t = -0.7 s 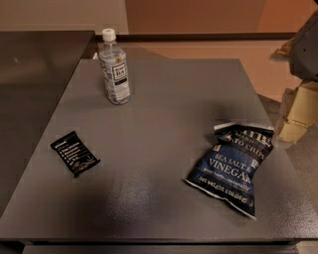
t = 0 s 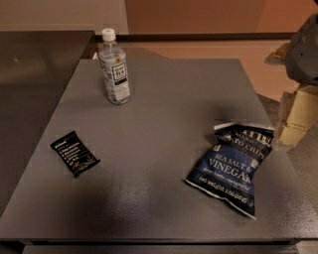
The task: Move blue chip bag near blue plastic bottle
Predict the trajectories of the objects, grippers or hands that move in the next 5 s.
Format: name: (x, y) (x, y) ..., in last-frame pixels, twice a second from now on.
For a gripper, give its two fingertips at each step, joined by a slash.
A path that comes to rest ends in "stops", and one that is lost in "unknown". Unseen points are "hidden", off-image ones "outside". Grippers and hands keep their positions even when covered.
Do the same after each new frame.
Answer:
blue chip bag: (232, 166) (232, 166) (232, 166) (232, 166) (232, 166) (227, 160) (213, 143) (199, 126) (180, 114) (164, 106) (159, 99)
robot gripper: (266, 61)/(281, 148) (251, 79)/(276, 166) (236, 97)/(271, 184) (229, 107)/(270, 194) (227, 123)/(259, 187) (222, 132)/(243, 171) (210, 118)/(224, 151) (199, 105)/(206, 131) (181, 95)/(185, 118) (166, 88)/(169, 109) (162, 84)/(164, 103)

